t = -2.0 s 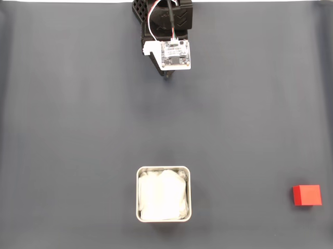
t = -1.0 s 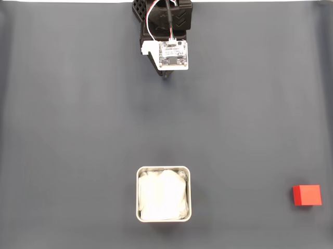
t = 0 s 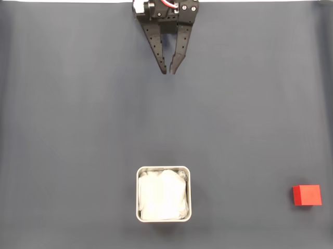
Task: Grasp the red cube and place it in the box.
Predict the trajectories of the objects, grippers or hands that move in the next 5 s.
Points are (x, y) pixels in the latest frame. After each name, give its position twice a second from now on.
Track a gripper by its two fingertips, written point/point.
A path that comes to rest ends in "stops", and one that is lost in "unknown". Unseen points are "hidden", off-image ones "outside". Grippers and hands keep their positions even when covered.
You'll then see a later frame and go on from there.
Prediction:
black robot gripper: (165, 74)/(172, 74) (164, 82)/(171, 83) (173, 88)/(181, 89) (217, 103)/(224, 102) (251, 122)/(259, 120) (273, 142)/(284, 135) (283, 163)/(306, 151) (288, 178)/(317, 162) (291, 186)/(322, 169) (295, 193)/(325, 175) (296, 198)/(327, 179)

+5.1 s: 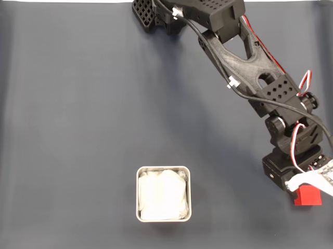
red cube: (307, 195) (307, 195) (307, 195) (312, 194) (316, 193) (318, 192) (318, 191) (314, 193) (306, 194) (288, 194) (248, 190)
black robot gripper: (296, 198)/(327, 180) (295, 200)/(326, 182) (298, 203)/(328, 184) (303, 202)/(329, 184) (309, 200)/(330, 184) (309, 199)/(329, 183) (307, 197)/(328, 182) (302, 198)/(323, 183) (294, 200)/(315, 183) (273, 199)/(298, 185) (233, 194)/(261, 183)

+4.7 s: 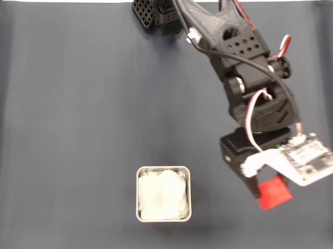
red cube: (274, 192) (232, 188) (201, 190) (183, 193) (169, 194) (164, 193) stops
black robot gripper: (258, 198)/(285, 184) (216, 191)/(245, 183) (187, 191)/(216, 188) (169, 193)/(198, 192) (156, 193)/(184, 195) (151, 192)/(180, 195) (151, 191)/(196, 189) (152, 191)/(215, 183) (152, 192)/(216, 183) (151, 189)/(184, 187) (157, 147)/(166, 149)

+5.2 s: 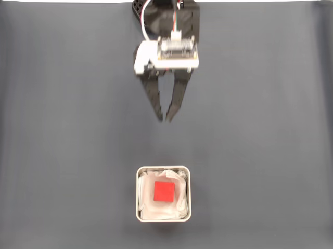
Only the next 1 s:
black robot gripper: (161, 121)/(169, 121) (160, 93)/(166, 94) (161, 79)/(166, 80)

